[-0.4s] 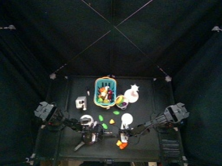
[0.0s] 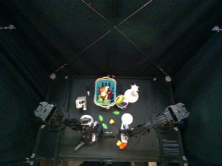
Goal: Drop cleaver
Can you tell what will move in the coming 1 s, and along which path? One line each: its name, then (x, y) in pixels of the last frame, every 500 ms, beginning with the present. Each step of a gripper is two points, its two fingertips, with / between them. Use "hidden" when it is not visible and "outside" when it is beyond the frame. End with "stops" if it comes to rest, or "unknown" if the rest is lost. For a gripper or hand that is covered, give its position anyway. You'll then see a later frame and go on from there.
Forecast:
gray toy cleaver: (107, 136) (110, 135) (120, 133)
left gripper: (112, 133)/(112, 133) (114, 131)/(114, 131) (104, 124)/(103, 117)
right gripper: (104, 136)/(104, 134) (106, 134)/(106, 133) (116, 132)/(116, 130)

